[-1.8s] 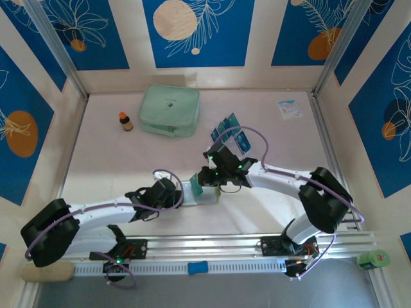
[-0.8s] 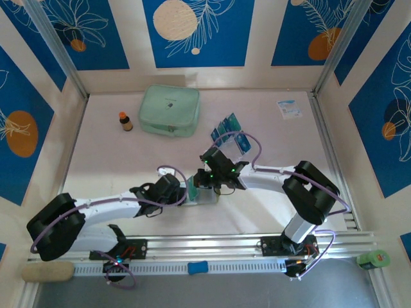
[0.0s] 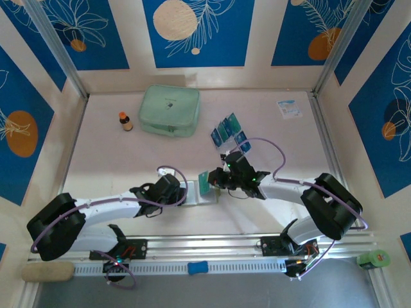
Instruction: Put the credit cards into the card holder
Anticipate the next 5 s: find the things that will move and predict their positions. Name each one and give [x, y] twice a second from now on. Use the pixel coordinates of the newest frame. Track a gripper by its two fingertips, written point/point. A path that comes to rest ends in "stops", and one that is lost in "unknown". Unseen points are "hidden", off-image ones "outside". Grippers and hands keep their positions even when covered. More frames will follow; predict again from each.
teal credit card: [204, 183] [199, 182] [199, 184] [199, 186] [199, 187] [198, 187] [199, 189] [199, 190] stops
robot's right gripper: [209, 178]/[209, 178] [204, 177]/[205, 177] [203, 179]/[203, 179] [204, 182]/[205, 182] [204, 182]/[204, 182] [204, 182]/[204, 182] [203, 183]/[203, 183] [205, 186]/[205, 186] stops

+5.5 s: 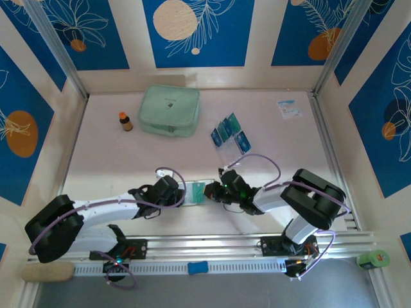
teal credit card: [198, 193] [193, 193] [191, 193] [189, 193] [186, 193] [184, 194] stops
robot's right gripper: [205, 190]/[205, 190] [199, 189]/[199, 189] [203, 187]/[206, 187] [200, 186]/[200, 186] [189, 190]/[190, 190] [189, 189]/[189, 189] [190, 189]/[190, 189] [187, 192]/[187, 192] [188, 187]/[189, 187] [205, 177]/[214, 177] [218, 184]/[218, 184]

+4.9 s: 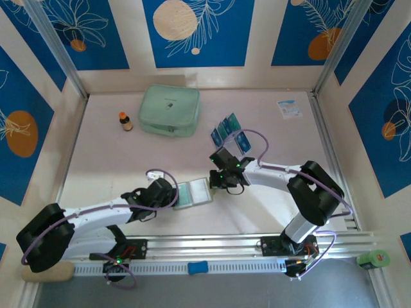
teal credit card: [182, 195] [185, 193] [189, 191] [189, 191] [188, 191] [188, 193] [189, 192] [189, 192] [189, 192] hidden hidden
robot's left gripper: [153, 193]/[173, 192] [158, 188]/[178, 188] [157, 190]/[177, 190] [156, 192]/[175, 192] [156, 191]/[176, 191] [156, 191]/[176, 191] [160, 184]/[180, 184] [166, 183]/[186, 184] [173, 186]/[193, 188] [177, 187]/[196, 189] [178, 186]/[197, 188]
robot's right gripper: [215, 183]/[215, 183] [222, 186]/[227, 186] [216, 179]/[216, 179] [199, 187]/[199, 187] [198, 188]/[198, 188] [196, 189]/[196, 189] [200, 176]/[201, 176] [212, 177]/[212, 177] [214, 181]/[214, 181] [212, 183]/[212, 183] [206, 184]/[206, 184]

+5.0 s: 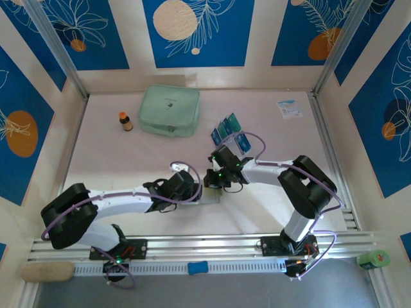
robot's left gripper: [178, 186]/[197, 188] [178, 186]/[198, 188] [178, 186]/[198, 188] [178, 186]/[198, 188] [179, 186]/[199, 188] [180, 188]/[197, 190] [179, 188]/[197, 190] [179, 188]/[196, 190] [179, 188]/[196, 190] [171, 184]/[191, 185] [163, 185]/[183, 186]
robot's right gripper: [206, 184]/[206, 184] [207, 183]/[207, 183] [210, 180]/[210, 180] [207, 183]/[207, 183] [206, 183]/[206, 183] [206, 183]/[206, 183] [207, 179]/[212, 180] [203, 181]/[209, 182] [201, 183]/[207, 184] [196, 181]/[203, 183] [185, 182]/[193, 184]

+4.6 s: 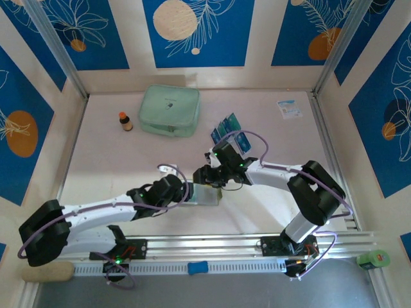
blue credit card: [216, 137] [216, 137] [216, 137] [216, 137] hidden [216, 137] [216, 137] [216, 138] [214, 137] [211, 133] [200, 164]
robot's left gripper: [169, 184]/[189, 186] [162, 186]/[182, 186] [163, 188]/[183, 190] [164, 191]/[184, 193] stops
robot's right gripper: [194, 181]/[202, 183] [185, 182]/[193, 184] [185, 183]/[193, 185] [187, 179]/[196, 182] [216, 143]/[226, 144] [226, 137]/[233, 137] [218, 133]/[222, 133] [218, 134]/[221, 133] [218, 135]/[218, 135] [213, 129]/[213, 129] [204, 159]/[204, 159]

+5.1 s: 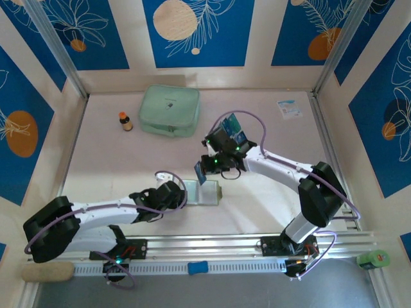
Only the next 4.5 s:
blue credit card: [200, 173] [197, 180] [195, 185] [197, 185] [204, 185] [203, 184] [200, 184] stops
robot's right gripper: [204, 169]/[204, 169] [201, 180]/[201, 180] [199, 182]/[199, 182] [199, 181]/[199, 181] [212, 184]/[212, 184] [207, 180]/[207, 180] stops

